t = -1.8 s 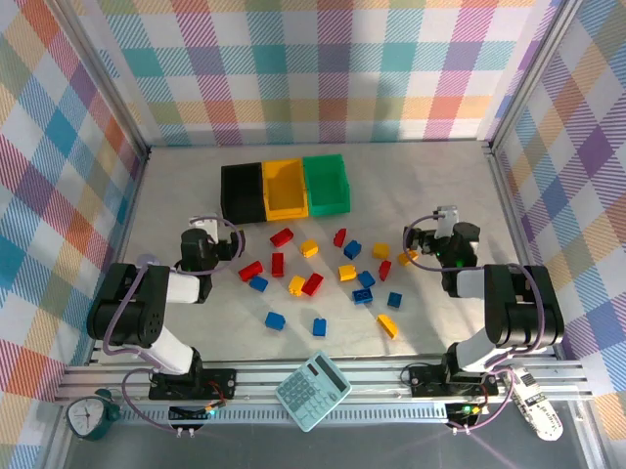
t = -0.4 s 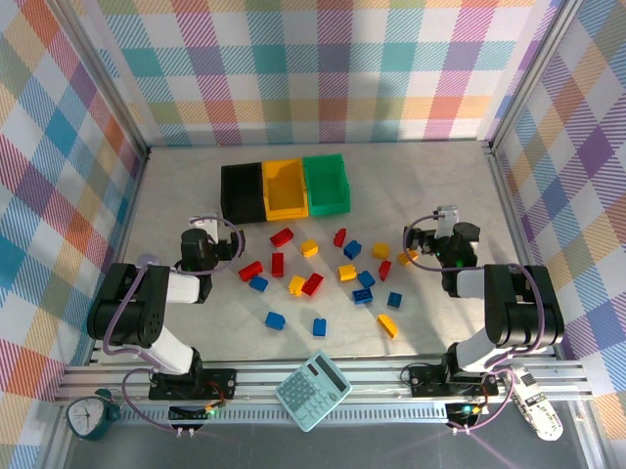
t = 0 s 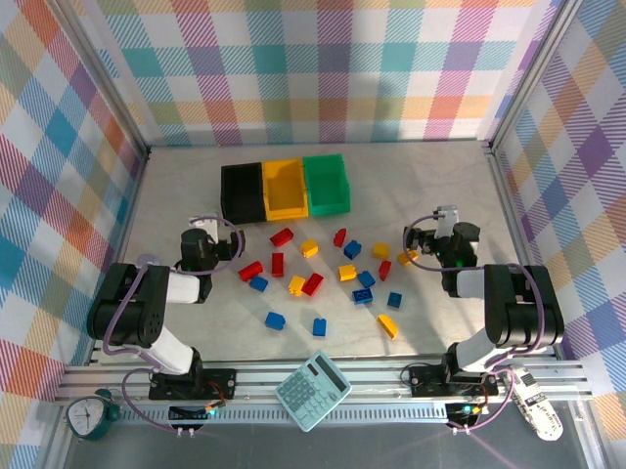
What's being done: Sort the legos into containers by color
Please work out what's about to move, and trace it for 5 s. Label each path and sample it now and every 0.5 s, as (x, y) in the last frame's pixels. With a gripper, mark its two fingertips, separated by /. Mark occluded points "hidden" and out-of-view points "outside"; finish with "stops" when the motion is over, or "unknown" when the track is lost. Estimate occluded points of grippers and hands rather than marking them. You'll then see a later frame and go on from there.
robot's left gripper: (204, 232)/(236, 231) (198, 214)/(232, 212) (211, 169)/(248, 168) (217, 199)/(250, 191) (218, 204)/(252, 194) (222, 206)/(257, 199) (219, 203)/(255, 198) (219, 210)/(255, 205) (213, 218)/(249, 211) (211, 226)/(247, 217) (207, 244)/(243, 232)
robot's right gripper: (410, 226)/(440, 223) (414, 202)/(446, 200) (382, 187)/(414, 184) (374, 236)/(398, 238) (372, 251)/(393, 254) (370, 249)/(388, 251) (371, 245)/(384, 246) (359, 207)/(371, 208) (334, 179)/(346, 179) (324, 169)/(345, 169) (338, 177)/(358, 172)

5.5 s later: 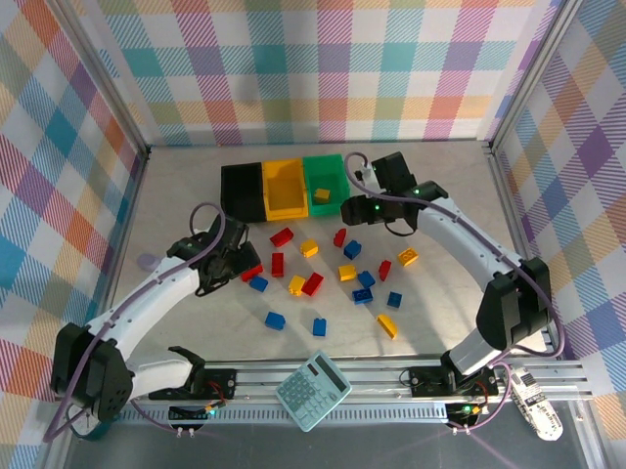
long red lego brick: (250, 271) (250, 271) (250, 271) (251, 273) hidden hidden hidden (248, 201) stops
robot's left gripper: (217, 277)/(249, 260) (228, 276)/(258, 260) (234, 277)/(262, 262) (239, 275)/(262, 264) (239, 265)/(259, 257) (225, 206)/(244, 197) (227, 190)/(249, 183) (222, 191)/(249, 183) (214, 211)/(244, 201) (208, 222)/(241, 212) (208, 227)/(241, 218)
robot's right gripper: (345, 214)/(364, 211) (347, 219)/(366, 215) (347, 221)/(366, 217) (347, 221)/(367, 217) (347, 221)/(367, 218) (351, 225)/(371, 222) (356, 230)/(376, 227) (351, 235)/(371, 231) (314, 258)/(332, 250) (302, 254)/(321, 245) (299, 252)/(316, 243)

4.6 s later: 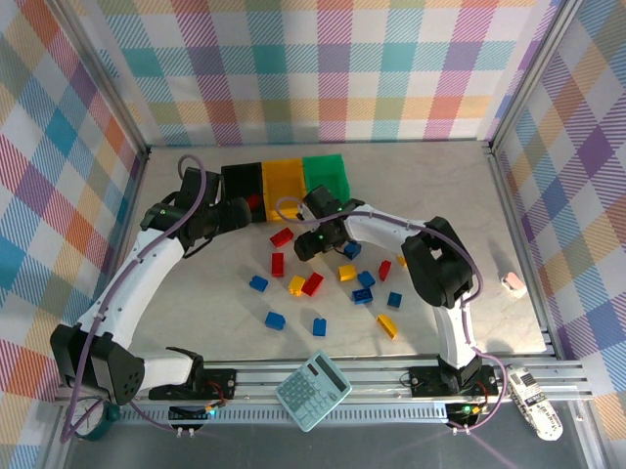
yellow lego brick: hidden (309, 248) hidden hidden hidden (335, 193) stops
robot's left gripper: (208, 224)/(241, 214) (209, 229)/(242, 221) (217, 233)/(250, 226) (228, 248)/(261, 242) (243, 270)/(277, 268) (258, 296)/(290, 299) (257, 314)/(286, 319) (263, 318)/(286, 324) (268, 319)/(282, 323) (286, 255)/(300, 256) (279, 187)/(292, 186)
robot's right gripper: (302, 254)/(321, 244) (301, 253)/(317, 245) (309, 244)/(320, 238) (323, 177)/(334, 174) (317, 180)/(336, 176) (334, 191)/(355, 187) (344, 212)/(366, 209) (350, 213)/(372, 210) (352, 213)/(375, 211) (362, 224)/(385, 224) (354, 259)/(378, 258)

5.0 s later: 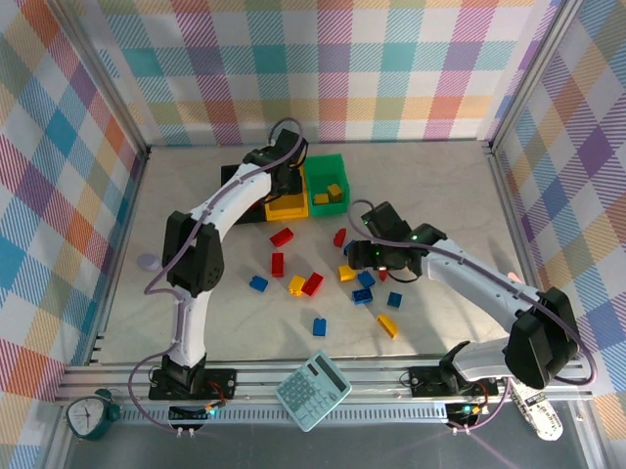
blue lego brick: (319, 327) (319, 327) (319, 327) (319, 327) hidden hidden hidden hidden hidden hidden (288, 198)
robot's left gripper: (279, 187)/(292, 186) (272, 180)/(294, 178) (252, 184)/(278, 181) (232, 198)/(262, 195) (231, 203)/(261, 201) (233, 204)/(262, 202) (232, 204)/(262, 201) (237, 219)/(267, 216) (236, 255)/(266, 250) (230, 259)/(260, 253) (232, 261)/(262, 255)
robot's right gripper: (355, 259)/(378, 258) (342, 278)/(365, 275) (320, 314)/(344, 309) (303, 325)/(327, 323) (308, 330)/(330, 329) (312, 331)/(330, 330) (316, 331)/(327, 330) (319, 293)/(329, 292) (307, 216)/(317, 214) (284, 191)/(293, 188) (282, 182)/(301, 175)

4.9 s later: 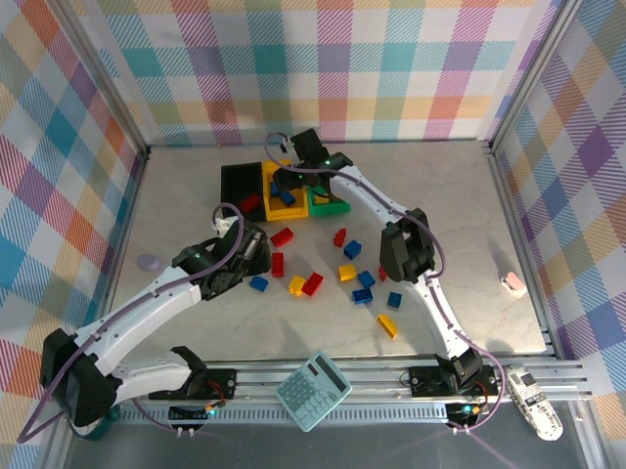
long red lego brick: (278, 265) (278, 265) (278, 265) (278, 265) (267, 241) (256, 217) (250, 206) (243, 193) (241, 187) stops
robot's left gripper: (231, 260)/(261, 254) (248, 259)/(276, 256) (264, 260)/(286, 259) (269, 262)/(286, 262) (272, 261)/(282, 261) (248, 215)/(258, 213) (234, 190)/(243, 188) (229, 185)/(251, 180) (225, 215)/(250, 208) (230, 240)/(257, 233) (225, 247)/(253, 240)
robot's right gripper: (279, 181)/(297, 175) (322, 200)/(346, 192) (362, 240)/(387, 236) (367, 238)/(392, 235) (367, 238)/(392, 235) (367, 242)/(391, 239) (368, 249)/(392, 246) (367, 254)/(390, 250) (353, 262)/(376, 258) (339, 273)/(362, 267) (338, 271)/(355, 267)

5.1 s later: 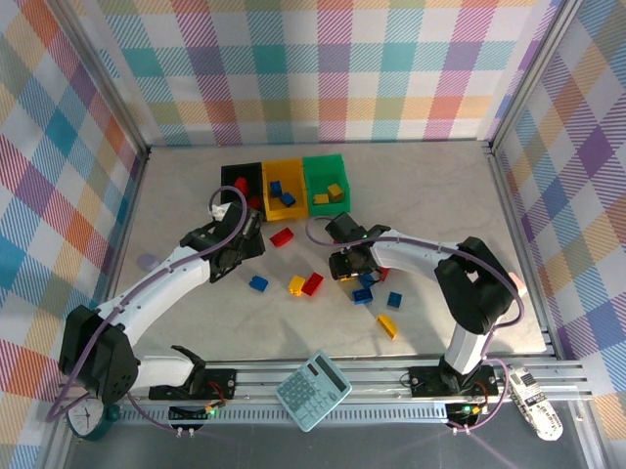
yellow lego brick: (346, 273) (346, 273) (326, 256) (306, 240) (293, 231) hidden hidden hidden hidden (323, 179) (325, 179)
robot's left gripper: (226, 247)/(253, 240) (226, 248)/(253, 241) (233, 249)/(261, 244) (226, 252)/(255, 247) (222, 253)/(251, 248) (222, 253)/(251, 248) (220, 254)/(250, 250) (219, 255)/(249, 250) (228, 265)/(258, 262) (232, 265)/(262, 263) (242, 261)/(271, 260)
robot's right gripper: (338, 271)/(354, 267) (339, 270)/(351, 267) (329, 211)/(340, 208) (324, 185)/(335, 182) (301, 227)/(319, 221) (289, 237)/(309, 229) (286, 232)/(303, 226) (289, 231)/(300, 227) (297, 206)/(310, 202) (320, 165)/(333, 163) (319, 177)/(338, 172)

